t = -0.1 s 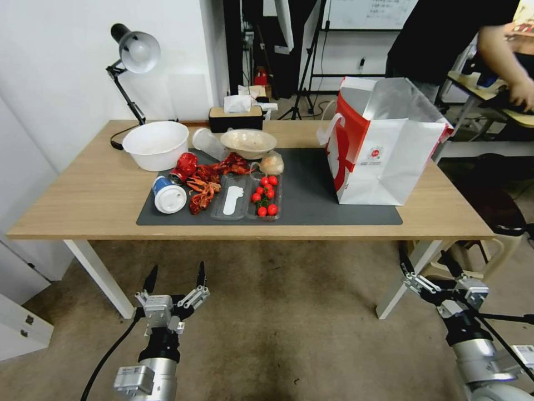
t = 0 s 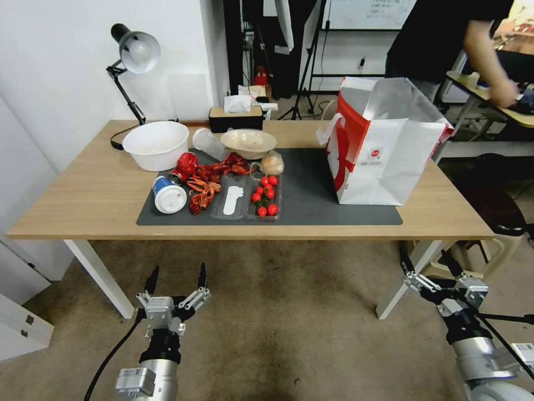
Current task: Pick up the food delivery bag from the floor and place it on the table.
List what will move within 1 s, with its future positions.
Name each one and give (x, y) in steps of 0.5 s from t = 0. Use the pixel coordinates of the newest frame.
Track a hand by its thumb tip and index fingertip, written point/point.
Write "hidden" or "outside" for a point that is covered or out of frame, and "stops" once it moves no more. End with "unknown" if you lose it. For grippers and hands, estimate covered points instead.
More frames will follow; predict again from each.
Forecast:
human hand: (492, 102)/(501, 107) (434, 72)/(439, 76) (461, 74)/(468, 76)

